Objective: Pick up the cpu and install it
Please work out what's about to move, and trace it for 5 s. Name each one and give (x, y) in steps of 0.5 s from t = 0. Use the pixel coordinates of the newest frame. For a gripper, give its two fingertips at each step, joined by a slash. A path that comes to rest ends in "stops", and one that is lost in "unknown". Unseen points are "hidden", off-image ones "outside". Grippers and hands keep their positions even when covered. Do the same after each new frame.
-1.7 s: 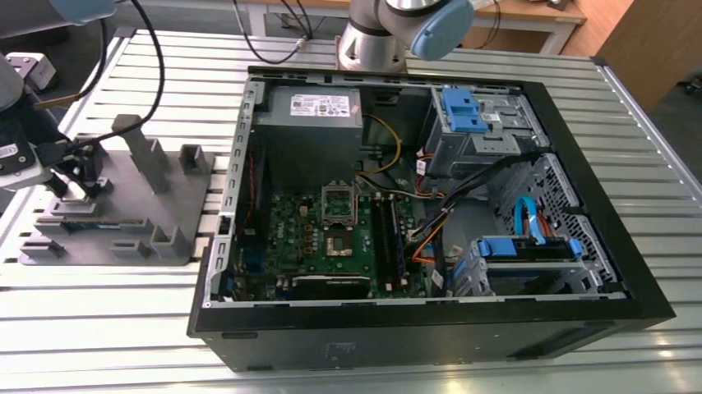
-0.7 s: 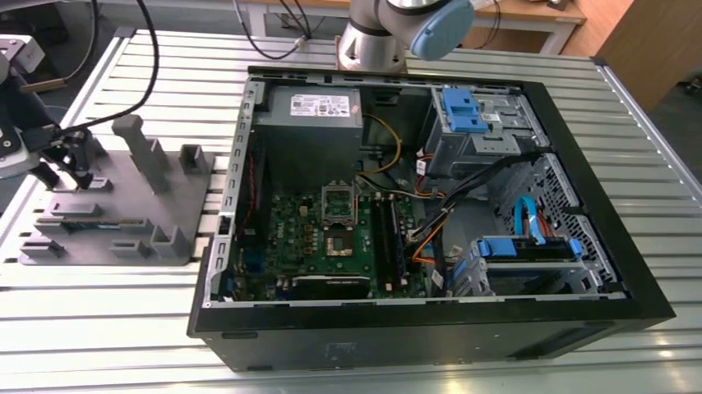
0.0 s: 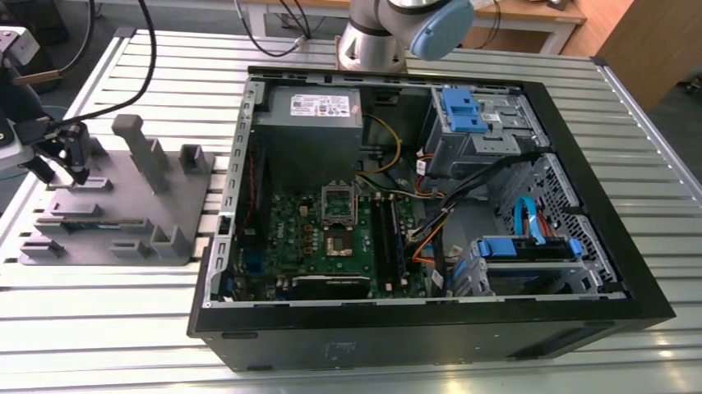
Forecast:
silver square CPU: (61, 178) (63, 180) (64, 182) (65, 184) (67, 186) (68, 187) (70, 189) stops
gripper: (87, 205)/(59, 206) (87, 206)/(60, 207) (90, 209)/(62, 210) (92, 211)/(64, 212) (92, 212)/(65, 213) (93, 213)/(66, 214) (95, 215)/(68, 216) stops

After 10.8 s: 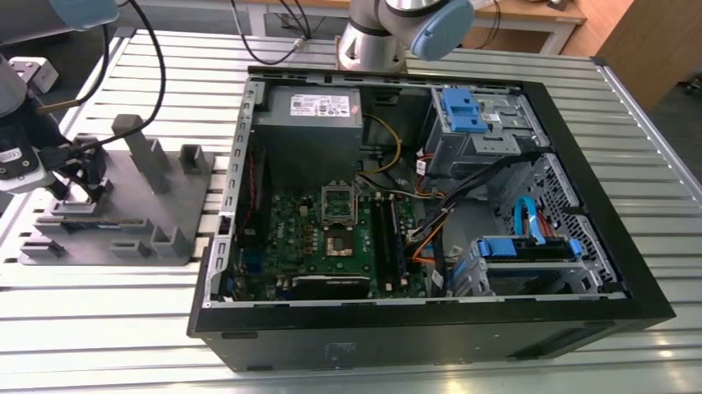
silver square CPU: (77, 196) (77, 196) (77, 196) (77, 196) (76, 195) (75, 194) (74, 193) (73, 192) (71, 190) (69, 188) (66, 185)
gripper: (102, 221)/(71, 222) (102, 221)/(71, 222) (102, 221)/(71, 222) (100, 222)/(73, 223) (100, 222)/(74, 223) (100, 221)/(73, 222) (98, 219)/(72, 220) (97, 218)/(71, 219) (96, 217)/(69, 218) (94, 214)/(67, 215) (91, 211)/(64, 212)

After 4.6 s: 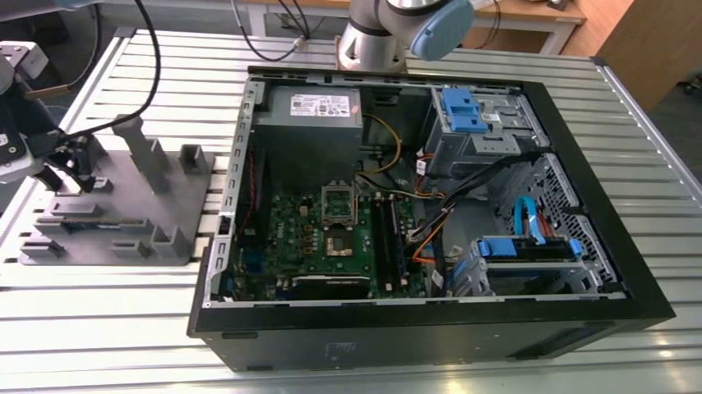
silver square CPU: (68, 187) (66, 184) (64, 182) (63, 181) (63, 181) (62, 180) (61, 178) (58, 173) (55, 169) stops
gripper: (93, 213)/(66, 214) (91, 210)/(63, 211) (90, 209)/(62, 210) (89, 208)/(62, 209) (89, 208)/(62, 209) (88, 207)/(60, 208) (86, 204)/(58, 205) (82, 200)/(54, 201) (80, 197)/(51, 198) stops

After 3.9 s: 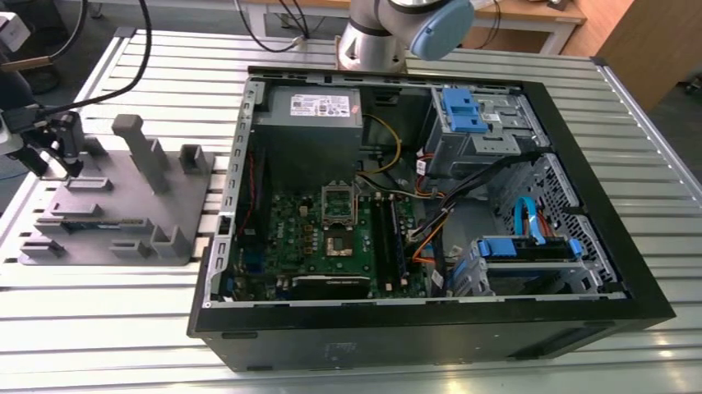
silver square CPU: (55, 170) (54, 169) (52, 168) (51, 167) (50, 165) (48, 164) (45, 161) (42, 158) (39, 155) stops
gripper: (81, 198)/(52, 199) (78, 195)/(49, 196) (78, 195)/(49, 196) (77, 194)/(48, 195) (76, 192)/(47, 193) (75, 191)/(45, 192) (73, 188)/(43, 189) (70, 185)/(40, 186) (68, 182)/(37, 183) (65, 179)/(35, 180) (63, 177)/(33, 178)

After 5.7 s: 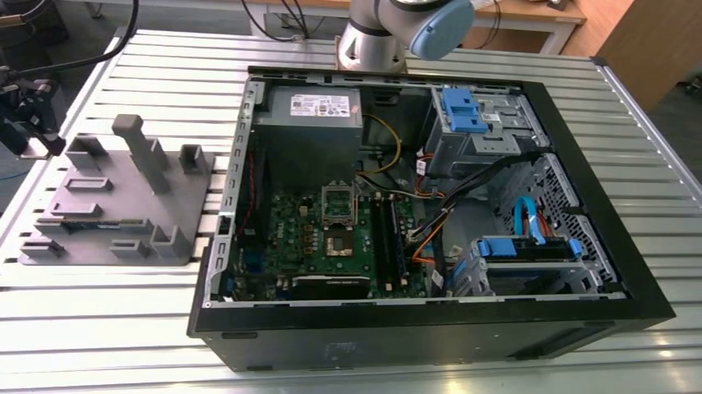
silver square CPU: (35, 150) (34, 149) (33, 147) (31, 144) (29, 143) (27, 141) (25, 139) (23, 137) (19, 133) (14, 128) (10, 122)
gripper: (63, 177)/(32, 177) (63, 176)/(32, 177) (60, 173)/(29, 174) (59, 171)/(28, 172) (57, 170)/(26, 171) (57, 170)/(26, 171) (57, 169)/(25, 170) (53, 165)/(21, 166) (49, 159)/(17, 160) (45, 154)/(12, 155) (41, 149)/(7, 150)

